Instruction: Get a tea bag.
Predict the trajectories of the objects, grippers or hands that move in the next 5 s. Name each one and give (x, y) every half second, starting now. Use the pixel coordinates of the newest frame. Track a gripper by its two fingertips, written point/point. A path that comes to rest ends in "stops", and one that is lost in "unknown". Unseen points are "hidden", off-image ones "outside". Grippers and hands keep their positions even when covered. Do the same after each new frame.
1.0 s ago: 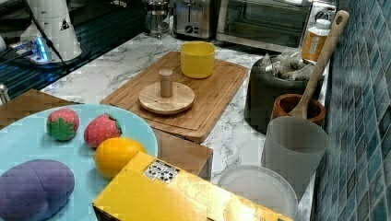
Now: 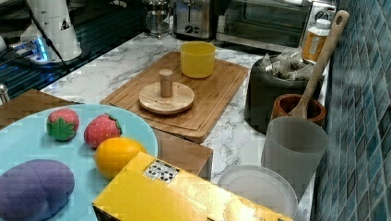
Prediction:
tea bag: (293, 62) (293, 62) (293, 62) (293, 62) (293, 62) (293, 62) (293, 46) (293, 26) (293, 6) hidden (226, 13)
black robot gripper: outside outside (257, 20)/(283, 16) (262, 29)/(288, 25) (272, 43)/(297, 39) (282, 57)/(306, 53) (287, 43)/(305, 40) (290, 23)/(301, 21) (293, 2)/(298, 1) outside (224, 9)/(229, 9)

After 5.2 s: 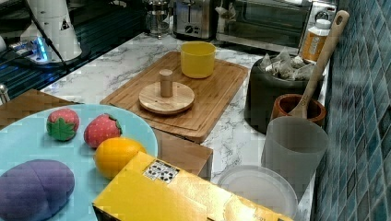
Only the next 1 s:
black robot gripper: (224, 9)/(229, 9) (220, 12)/(225, 12) (218, 14)/(222, 13)

